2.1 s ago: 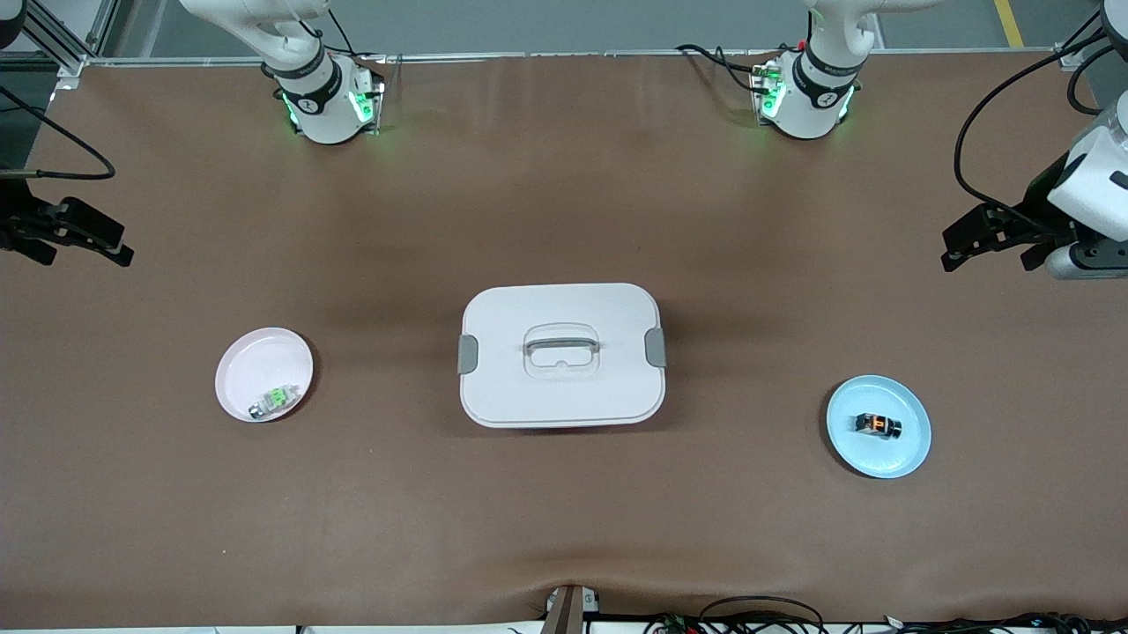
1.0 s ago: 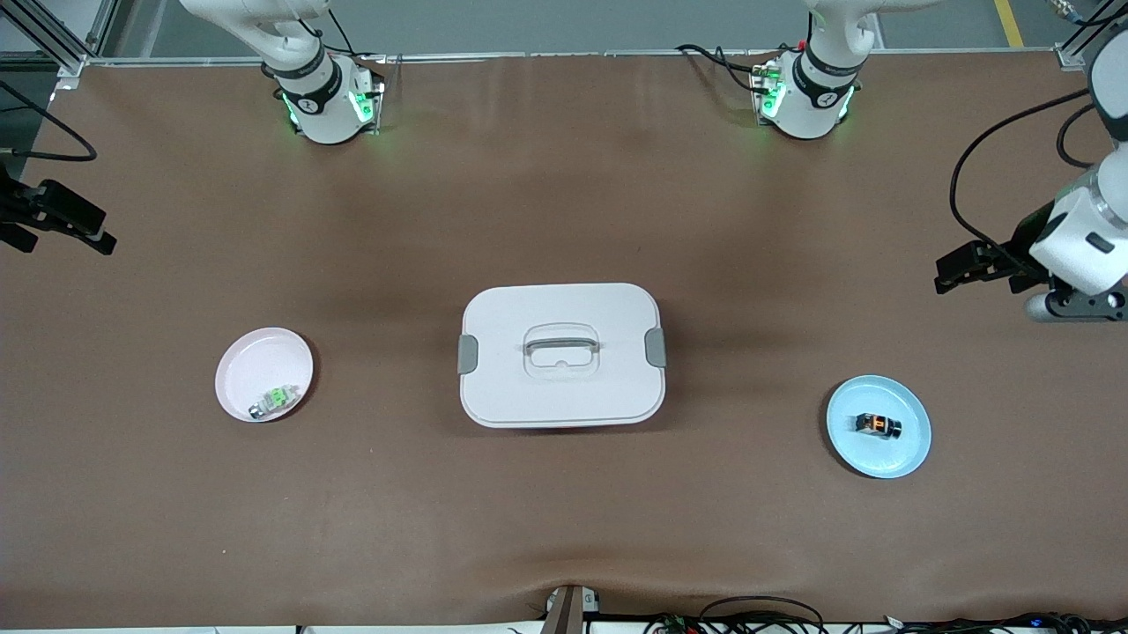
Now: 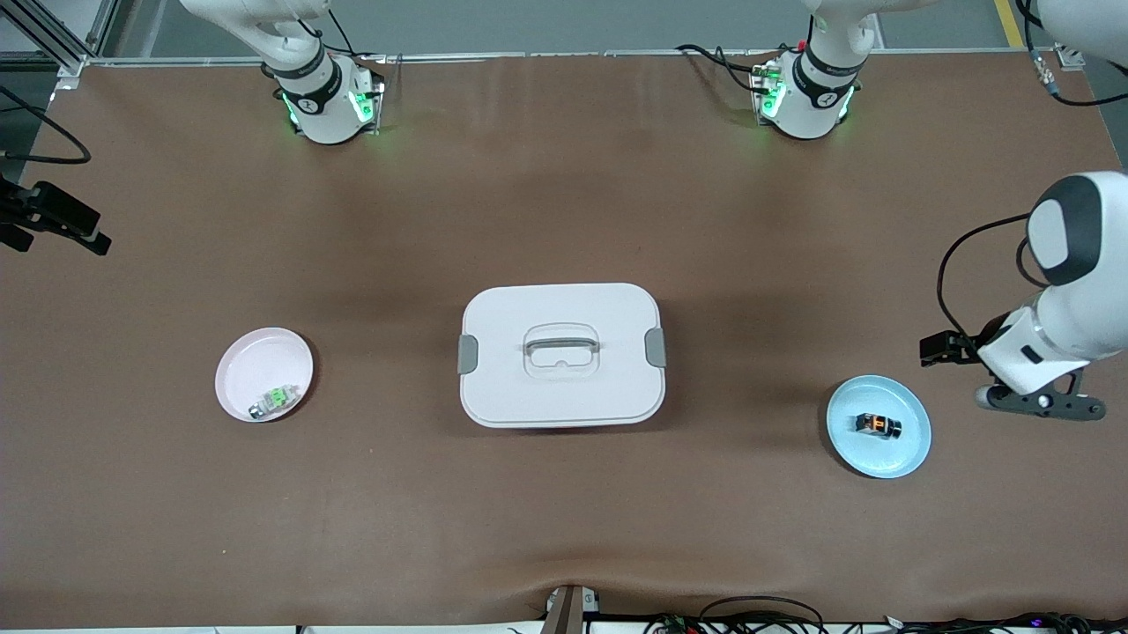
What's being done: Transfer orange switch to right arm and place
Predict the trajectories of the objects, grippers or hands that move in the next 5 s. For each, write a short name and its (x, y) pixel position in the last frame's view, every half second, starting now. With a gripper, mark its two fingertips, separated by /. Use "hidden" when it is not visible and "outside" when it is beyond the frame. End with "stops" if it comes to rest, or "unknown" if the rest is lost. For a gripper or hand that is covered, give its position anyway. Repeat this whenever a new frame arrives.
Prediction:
orange and black switch: (878, 424) (878, 424) (878, 424) (878, 424) (878, 424) (878, 424) (878, 424) (878, 424) (887, 422) (900, 419) (909, 407)
robot's left gripper: (924, 362)/(987, 371) (897, 388)/(954, 401) (883, 404)/(938, 416) (857, 414)/(906, 424) (861, 421)/(910, 432) (859, 428)/(907, 439) (856, 425)/(903, 436) (856, 424)/(899, 434) (858, 426)/(893, 433) (874, 421)/(912, 422) (897, 414)/(933, 403)

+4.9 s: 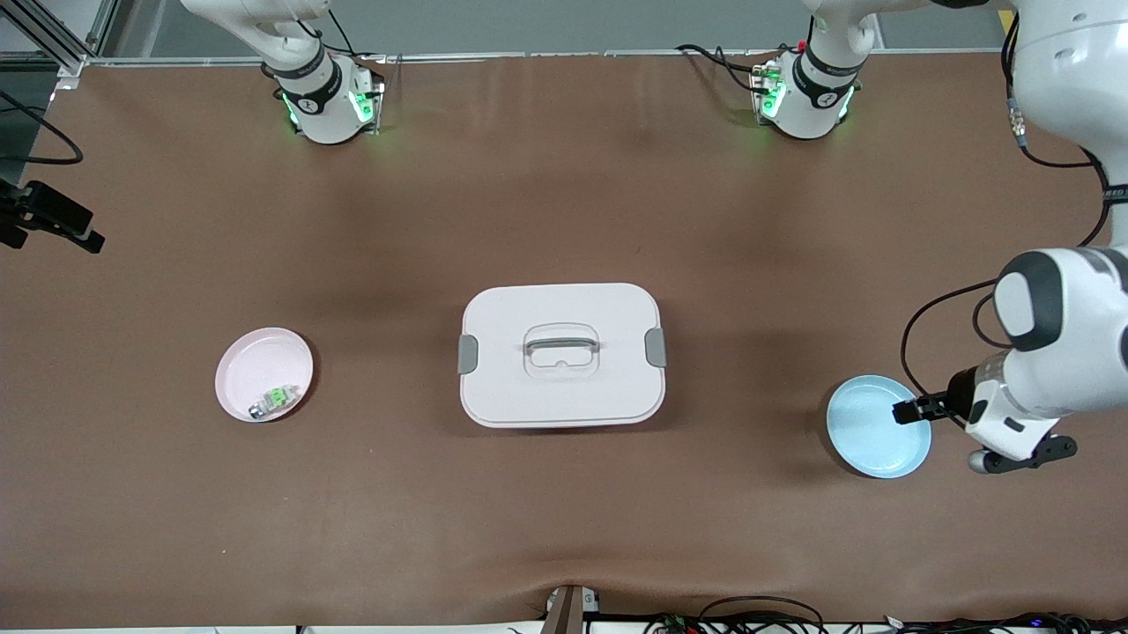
orange and black switch: (911, 410) (889, 383) (837, 351) (754, 313) (658, 285) (569, 256) (497, 235) (461, 235) stops
robot's left gripper: (898, 416)/(935, 407) (887, 390)/(910, 366) (831, 366)/(845, 329) (742, 329)/(754, 286) (654, 305)/(654, 255) (566, 274)/(565, 224) (490, 253)/(491, 207) (456, 256)/(457, 212) stops
robot's right gripper: (25, 242)/(97, 246) (27, 242)/(99, 246) (26, 242)/(97, 246) (36, 253)/(106, 258) (57, 262)/(124, 266) (165, 233)/(205, 221) (217, 220)/(244, 204) (298, 202)/(326, 185) (368, 206)/(404, 186) (392, 219)/(431, 200) (416, 250)/(455, 237)

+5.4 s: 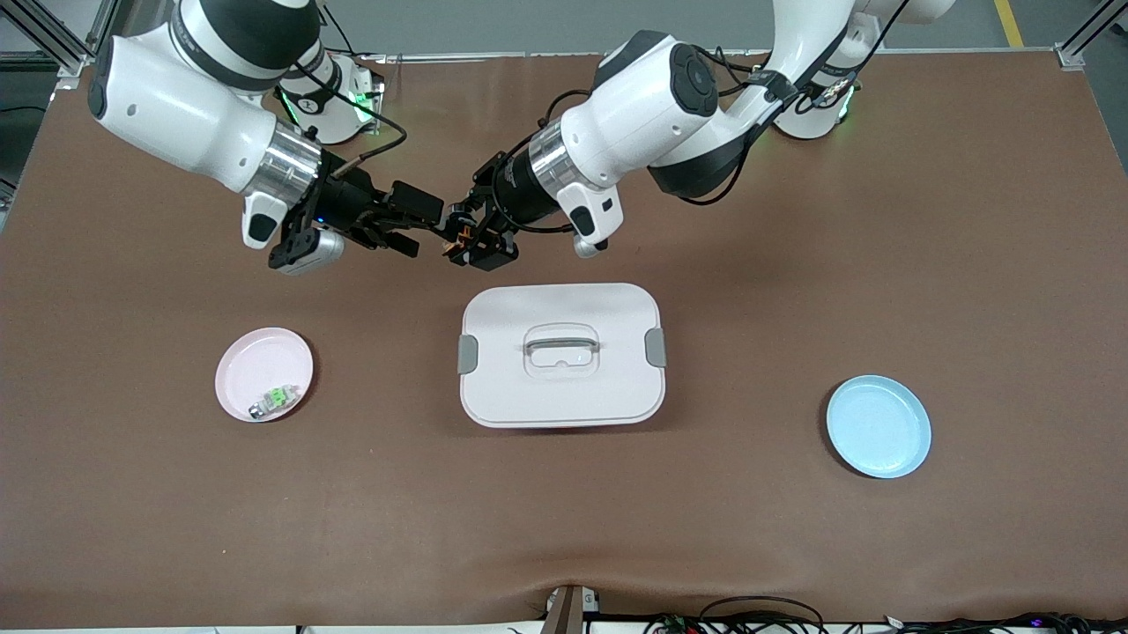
orange and black switch: (458, 240) (458, 240) (457, 240) (457, 240) (455, 240) (450, 248) (406, 275) (323, 303) (250, 328) (252, 342) (255, 353)
robot's left gripper: (455, 258)/(457, 215) (453, 257)/(455, 214) (453, 257)/(455, 214) (452, 256)/(454, 213) (452, 257)/(455, 214) (459, 267)/(460, 209) (468, 278)/(475, 225) (514, 285)/(537, 239) (568, 282)/(605, 243) (647, 296)/(696, 266) (762, 314)/(817, 293)
robot's right gripper: (419, 250)/(459, 237) (433, 245)/(474, 230) (438, 250)/(479, 237) (463, 246)/(482, 239) (463, 246)/(482, 239) (457, 253)/(477, 245) (408, 283)/(430, 271) (317, 311)/(335, 291) (243, 341)/(254, 319) (250, 357)/(258, 336) (247, 372)/(255, 352)

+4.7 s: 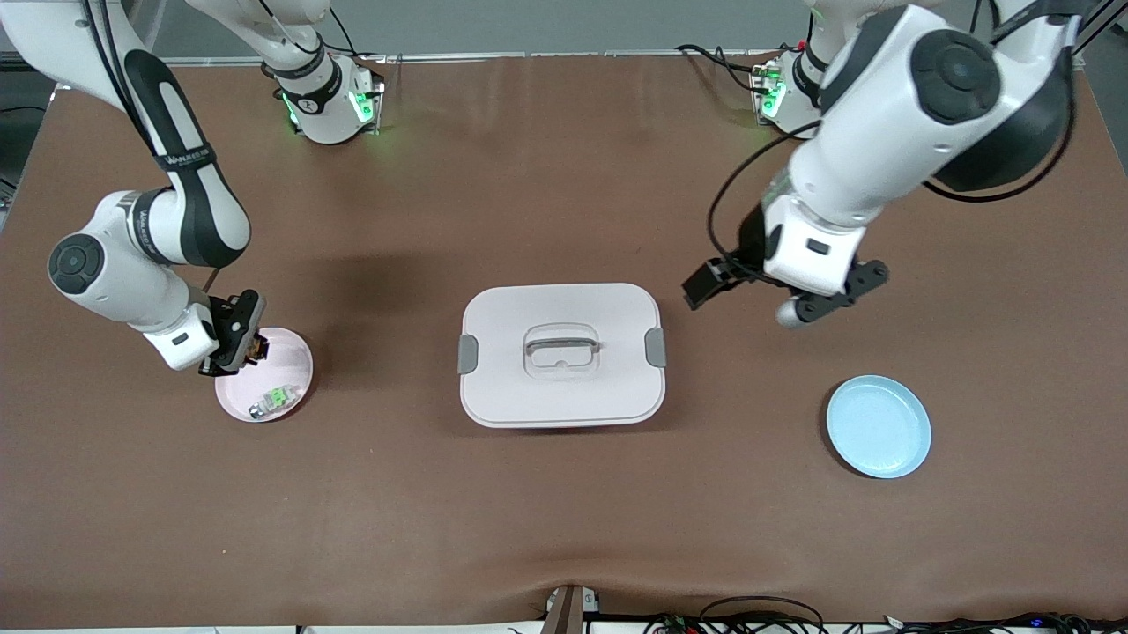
robot's left gripper: (693, 303)/(746, 278) (823, 319)/(879, 300) (934, 326)/(994, 314) (943, 324)/(1004, 315) (943, 324)/(1004, 315) (936, 327)/(998, 317) (932, 328)/(997, 317) (944, 322)/(1011, 312) (964, 286)/(1034, 280) (973, 257)/(1046, 252) (990, 237)/(1067, 233)
robot's right gripper: (250, 363)/(259, 342) (252, 373)/(259, 354) (263, 377)/(270, 357) (258, 381)/(268, 352) (246, 389)/(261, 345) (209, 380)/(235, 335) (105, 382)/(154, 339) (62, 354)/(127, 336) (21, 344)/(92, 327) (4, 305)/(87, 295) (3, 295)/(85, 290)

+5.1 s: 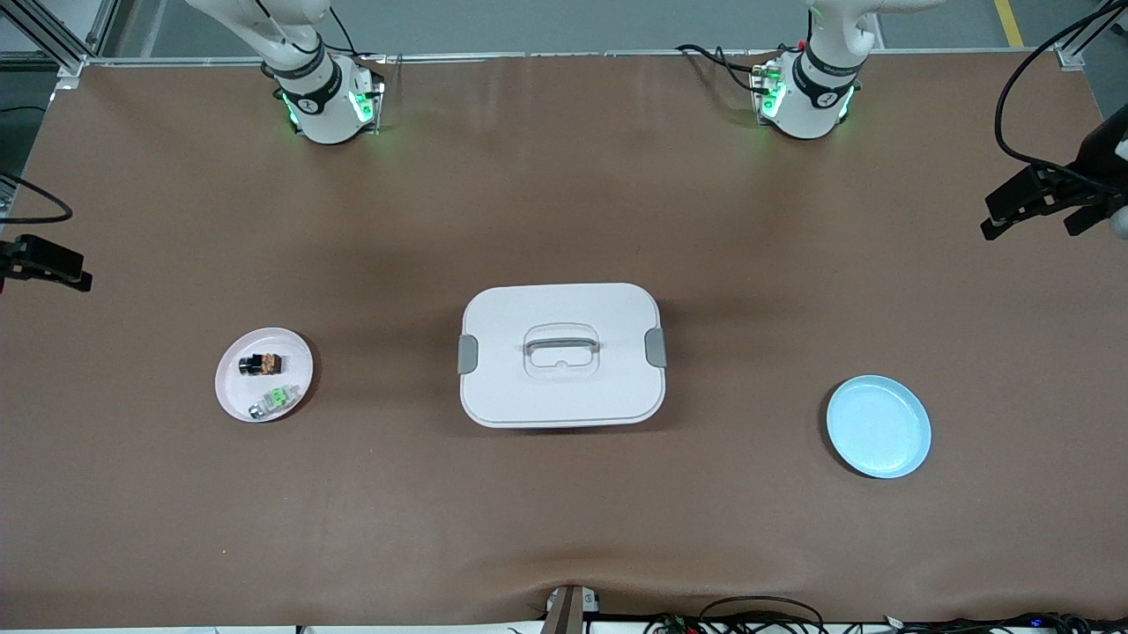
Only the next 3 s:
robot's left gripper: (986, 235)/(1062, 231) (966, 244)/(1039, 240) (968, 243)/(1042, 239) (956, 238)/(1030, 236) stops
robot's right gripper: (4, 285)/(86, 283) (36, 264)/(108, 263) (51, 253)/(120, 252) (50, 246)/(120, 247) (51, 240)/(121, 241) stops

